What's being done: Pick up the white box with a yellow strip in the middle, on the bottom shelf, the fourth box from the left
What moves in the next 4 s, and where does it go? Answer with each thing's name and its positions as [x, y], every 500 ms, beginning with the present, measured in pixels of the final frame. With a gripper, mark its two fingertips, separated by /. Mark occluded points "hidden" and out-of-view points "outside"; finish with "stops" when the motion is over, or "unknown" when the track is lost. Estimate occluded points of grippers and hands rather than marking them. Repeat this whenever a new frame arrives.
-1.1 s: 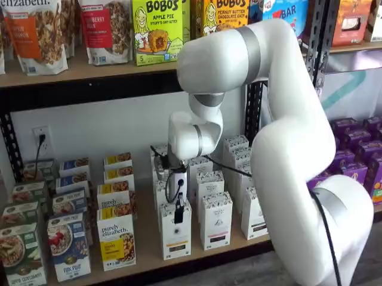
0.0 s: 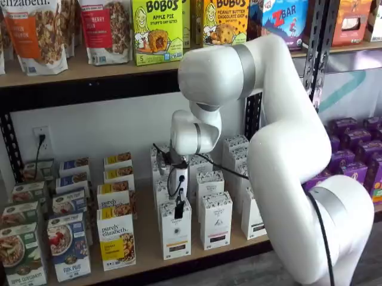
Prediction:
white box with yellow strip: [176, 229] [176, 229] [176, 229] [176, 229] [176, 231] [177, 232] [178, 233] [181, 236] [183, 239]
gripper: [178, 215]/[173, 199] [177, 216]/[172, 199] [177, 220]/[172, 203] [177, 223]/[172, 206] [176, 224]/[172, 210] [176, 224]/[173, 214] [177, 225]/[174, 215] [180, 229]/[177, 218] [184, 231]/[180, 219]

